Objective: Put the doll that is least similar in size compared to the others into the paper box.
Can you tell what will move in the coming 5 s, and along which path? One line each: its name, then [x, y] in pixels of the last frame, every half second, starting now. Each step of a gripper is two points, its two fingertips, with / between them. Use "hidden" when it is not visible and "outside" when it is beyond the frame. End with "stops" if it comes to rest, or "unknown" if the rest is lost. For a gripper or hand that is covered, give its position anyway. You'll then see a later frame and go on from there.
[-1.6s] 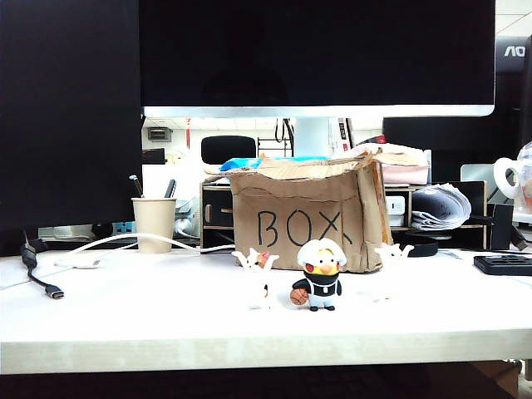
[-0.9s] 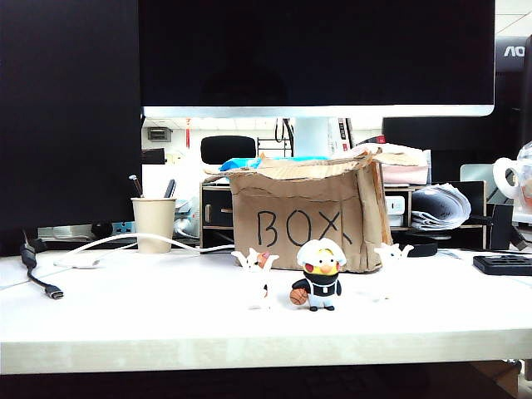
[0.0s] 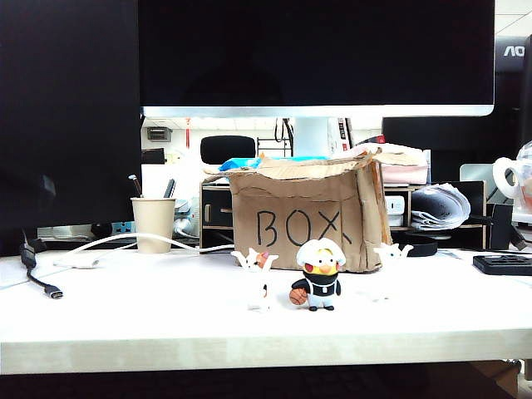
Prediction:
robot's left gripper: [62, 199]/[62, 199] [64, 217]/[64, 217] stops
robot's right gripper: outside outside outside outside outside outside [381, 120]/[381, 120] [329, 210]/[354, 199] [314, 246]/[335, 225] [308, 295]/[330, 266] [310, 295]/[335, 267]

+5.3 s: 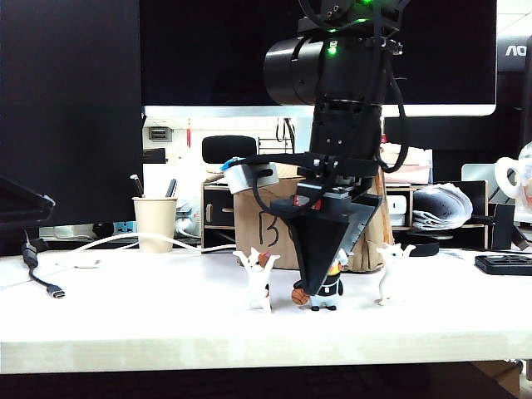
chick doll with basketball: [319, 275] [322, 273] [324, 271] [322, 194] [318, 124] [314, 69] [316, 132] hidden hidden hidden hidden
robot's right gripper: [312, 296]/[337, 269] [319, 288]/[332, 275] [323, 285]/[333, 276] [321, 215]/[332, 209] [314, 116]/[327, 115] [298, 79]/[314, 74] [308, 143]/[323, 137] [297, 154]/[333, 138] [352, 68]/[353, 68] [449, 6]/[449, 7] outside

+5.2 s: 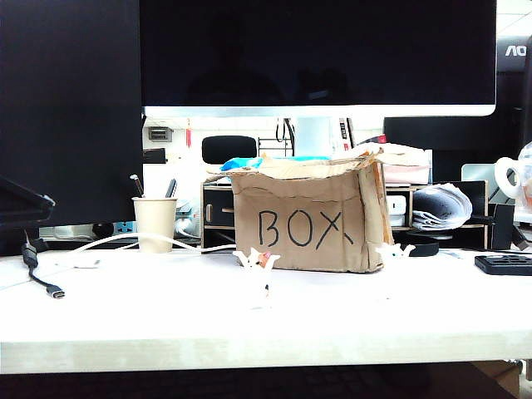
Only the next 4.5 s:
robot's left gripper: [63, 216]/[63, 216] [4, 146]/[4, 146] outside outside stops
robot's right gripper: outside/[530, 0] outside outside outside outside outside outside outside outside outside

